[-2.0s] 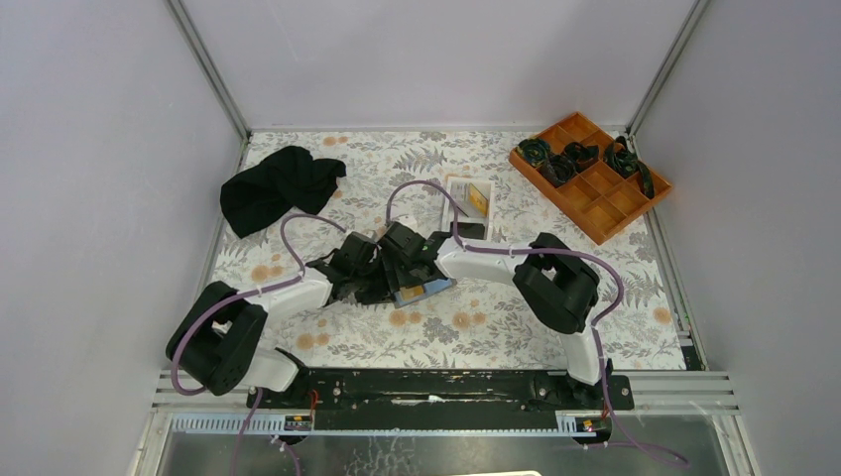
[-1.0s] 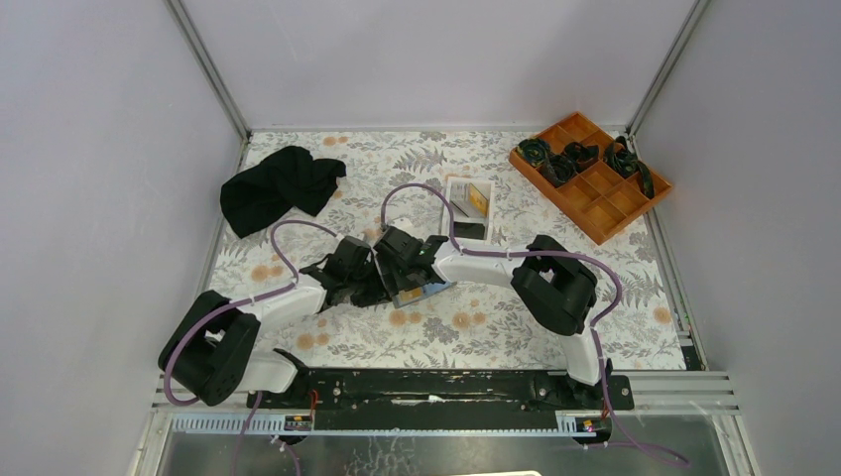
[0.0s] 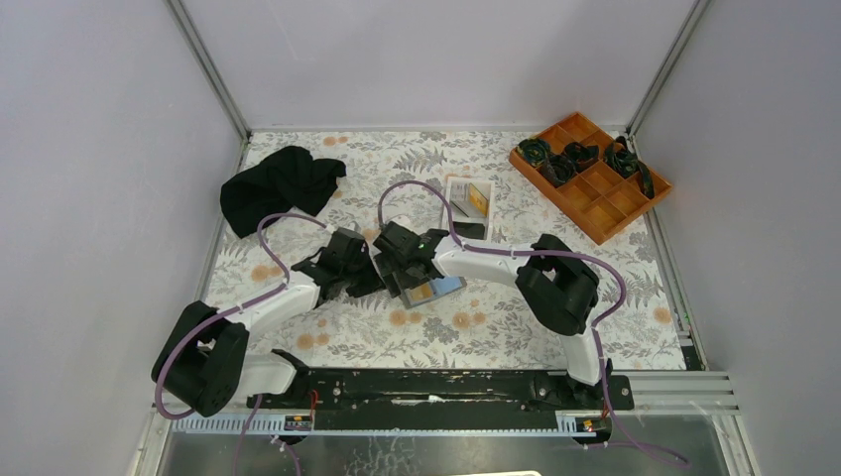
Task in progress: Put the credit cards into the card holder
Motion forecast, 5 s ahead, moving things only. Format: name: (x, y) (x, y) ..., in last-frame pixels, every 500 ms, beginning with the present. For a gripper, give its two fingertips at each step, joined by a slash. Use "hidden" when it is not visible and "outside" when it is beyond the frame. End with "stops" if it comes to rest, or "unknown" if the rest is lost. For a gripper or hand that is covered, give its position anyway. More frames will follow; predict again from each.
robot's left gripper: (381, 285)/(384, 284) (380, 279)/(382, 278) (368, 254)/(383, 247) (354, 235)/(381, 221) (345, 244)/(367, 226) (333, 244)/(359, 228) (329, 241)/(357, 227) (330, 242)/(359, 228) (333, 242)/(362, 229) (336, 243)/(365, 229) (341, 244)/(370, 230)
robot's right gripper: (398, 288)/(426, 274) (397, 273)/(426, 259) (396, 217)/(431, 206) (426, 186)/(461, 183) (446, 184)/(478, 183) (453, 190)/(483, 192) (455, 193)/(481, 197) (460, 193)/(475, 196) (464, 195)/(473, 197) (470, 195)/(474, 196) (477, 192)/(480, 193)

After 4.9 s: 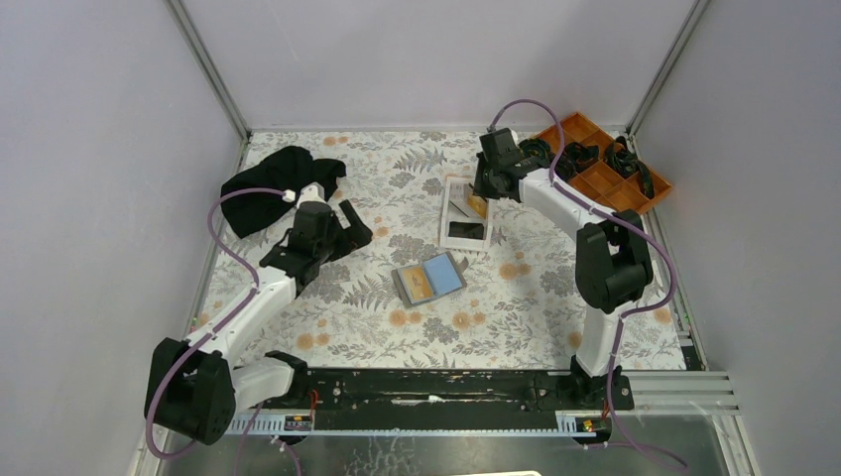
gold credit card with black stripe: (478, 202) (478, 202) (477, 202) (477, 202) (476, 201) (475, 199) (478, 199) (476, 199) (464, 203) (450, 234) (437, 249)
robot's left gripper: (340, 244)/(369, 230) (343, 246)/(371, 232) (343, 247)/(372, 234) (343, 248)/(372, 235) (343, 249)/(372, 236) (343, 249)/(372, 236) (343, 249)/(372, 236) (360, 240)/(387, 229) (390, 218)/(413, 215) (416, 219)/(427, 221) (423, 229)/(429, 231)
robot's right gripper: (476, 191)/(480, 192) (470, 197)/(486, 199) (461, 193)/(479, 195) (462, 197)/(471, 198) (463, 196)/(469, 197) (463, 191)/(468, 192) (474, 192)/(475, 192) (480, 187)/(480, 187) (475, 186)/(475, 186) (459, 230)/(459, 230) (449, 239)/(449, 239)

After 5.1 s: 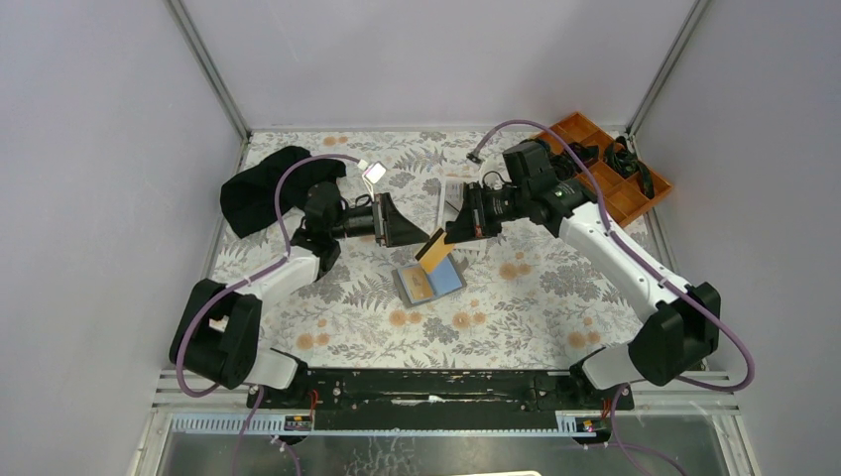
gold credit card with black stripe: (434, 251) (428, 252) (428, 254) (427, 255) (427, 255) (427, 255) (427, 254) (421, 260) (424, 269) (427, 279) (417, 281)
robot's left gripper: (424, 230)/(429, 232) (426, 236)/(427, 237) (426, 243)/(426, 243) (425, 246)/(426, 247) (423, 247)/(423, 247) (423, 244)/(423, 244) (421, 245)/(421, 245) (416, 253)/(416, 253) (409, 265)/(409, 265) (426, 279)/(426, 279) (409, 279)/(409, 279)
robot's right gripper: (446, 240)/(446, 240) (440, 240)/(440, 240) (439, 242)/(439, 242) (439, 240)/(439, 240) (438, 241)/(438, 241) (438, 241)/(438, 241) (437, 241)/(441, 242) (451, 235)/(461, 235) (464, 253)/(464, 253) (468, 259)/(468, 259) (465, 266)/(465, 266)

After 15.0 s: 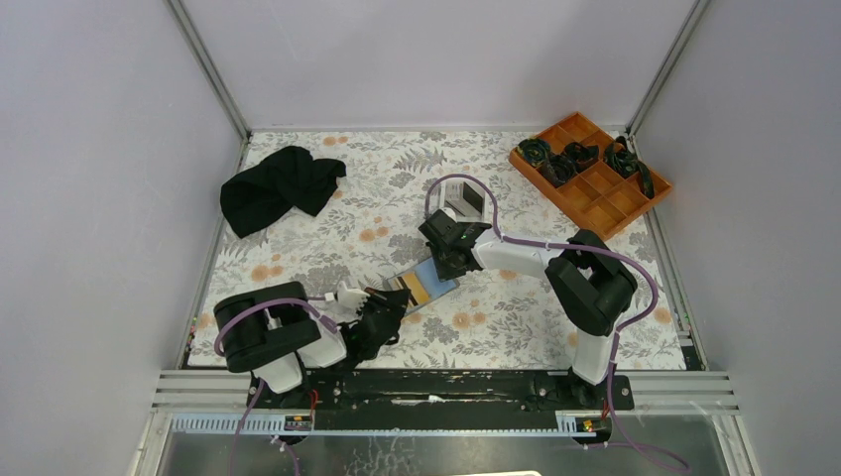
gold credit card with black stripe: (413, 288) (414, 285) (416, 284) (420, 283) (420, 285) (421, 285) (422, 283) (424, 281) (428, 279) stops
robot's left gripper: (406, 288)/(406, 288) (410, 283)/(410, 283) (412, 282)/(412, 282) (414, 282)/(414, 282) (414, 284)/(414, 284) (414, 284)/(414, 284) (415, 283)/(415, 283) (416, 281)/(416, 281) (424, 279)/(424, 279) (421, 287)/(433, 275) (410, 291)/(420, 284)

